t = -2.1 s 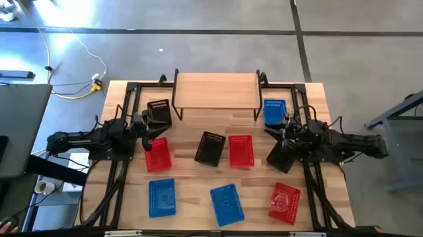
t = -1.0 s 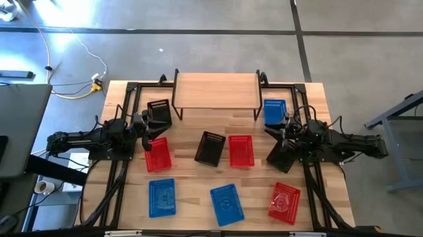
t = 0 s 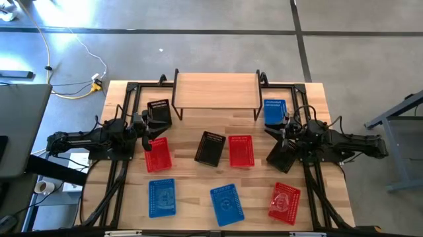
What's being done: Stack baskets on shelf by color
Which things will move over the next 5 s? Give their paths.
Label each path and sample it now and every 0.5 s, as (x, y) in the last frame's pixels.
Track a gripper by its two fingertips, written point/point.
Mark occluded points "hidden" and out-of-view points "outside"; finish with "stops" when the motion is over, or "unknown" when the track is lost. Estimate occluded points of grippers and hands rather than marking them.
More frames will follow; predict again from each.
robot's left gripper: (167, 124)/(167, 129) (167, 125)/(167, 129) (167, 125)/(167, 127) (166, 121)/(166, 124) (164, 115)/(163, 119) (176, 121)/(178, 124) (190, 129)/(192, 132) (195, 141)/(199, 144) (195, 143)/(199, 146) (197, 146)/(201, 149) (202, 147)/(202, 147)

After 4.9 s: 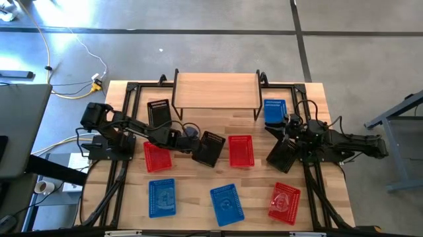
black plastic basket: (209, 149) (214, 145) (210, 121) (192, 87) (186, 76) (188, 80) (190, 85) (189, 87) (191, 89) stops
robot's left gripper: (200, 147)/(201, 148) (207, 144)/(207, 144) (201, 118)/(201, 118) (181, 80)/(181, 80) (177, 75)/(177, 75) (182, 83)/(182, 83) (181, 88)/(181, 88) (180, 89)/(180, 89) (179, 90)/(181, 89) (181, 86)/(182, 86) (178, 83)/(179, 83)
robot's right gripper: (264, 127)/(265, 124) (264, 126)/(265, 123) (265, 125)/(265, 123) (268, 121)/(267, 118) (272, 115)/(273, 111) (272, 116)/(273, 113) (268, 118)/(269, 115) stops

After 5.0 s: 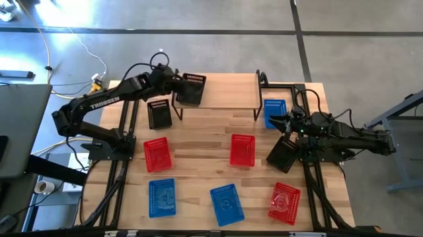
red plastic basket: (243, 150) (243, 150) (243, 150) (243, 150) (243, 150) (243, 150) (244, 150) (236, 144) (227, 137) (226, 106) (226, 82)
robot's left gripper: (178, 83)/(179, 83) (189, 77)/(191, 77) (194, 85)/(195, 87) (188, 96)/(189, 98) (192, 109)/(193, 111) stops
robot's right gripper: (267, 120)/(268, 117) (268, 118)/(269, 115) (265, 120)/(265, 117) (260, 125)/(262, 123) (256, 142)/(259, 141) (252, 149)/(256, 148) (251, 154)/(253, 153) (247, 152)/(247, 152) (235, 133)/(235, 133) (235, 102)/(235, 102) (233, 85)/(233, 85)

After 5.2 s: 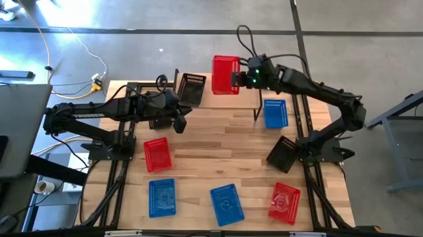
red plastic basket: (226, 75) (220, 85) stops
robot's left gripper: (191, 108)/(192, 109) (191, 108)/(192, 109) (191, 108)/(192, 109) (191, 108)/(192, 109) (191, 108)/(192, 109) (191, 108)/(192, 109) (191, 108)/(192, 109) (190, 102)/(191, 103) (193, 90)/(194, 91) (190, 75)/(192, 76) (201, 83)/(202, 84)
robot's right gripper: (235, 77)/(235, 77) (230, 88)/(230, 88) (230, 92)/(230, 92) (230, 92)/(230, 92) (229, 89)/(229, 89) (229, 89)/(230, 89) (228, 88)/(230, 89) (231, 80)/(235, 80) (230, 71)/(234, 70) (237, 59)/(241, 57) (244, 58)/(248, 55)

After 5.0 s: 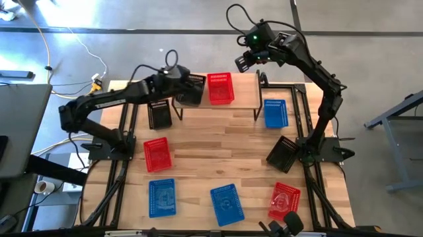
robot's left gripper: (201, 83)/(202, 84) (206, 92)/(207, 93) (196, 96)/(198, 97) (192, 110)/(193, 112) (193, 108)/(194, 109) (198, 105)/(199, 106) (199, 106)/(200, 107) (194, 101)/(195, 103) (182, 92)/(183, 94) (178, 95)/(179, 97) (173, 100)/(176, 106)
robot's right gripper: (244, 58)/(248, 55) (245, 58)/(248, 55) (244, 59)/(247, 56) (244, 59)/(247, 56) (243, 58)/(247, 55) (243, 58)/(247, 55) (246, 61)/(249, 59) (250, 74)/(254, 71) (258, 84)/(262, 82) (275, 103)/(279, 103) (269, 121)/(273, 121)

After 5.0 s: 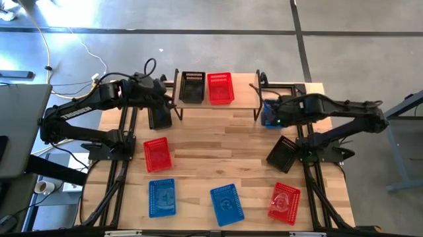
robot's left gripper: (173, 100)/(176, 106) (169, 106)/(172, 112) (171, 115)/(174, 120) (167, 131)/(171, 135) (153, 155)/(158, 159) (147, 172)/(153, 176) (141, 182)/(148, 185) (141, 189)/(148, 192) (144, 196)/(151, 198) (149, 198)/(153, 199) (153, 199)/(154, 199)
robot's right gripper: (269, 121)/(273, 121) (247, 137)/(250, 136) (238, 153)/(241, 151) (238, 161)/(242, 158) (238, 162)/(242, 157) (237, 164)/(241, 159) stops

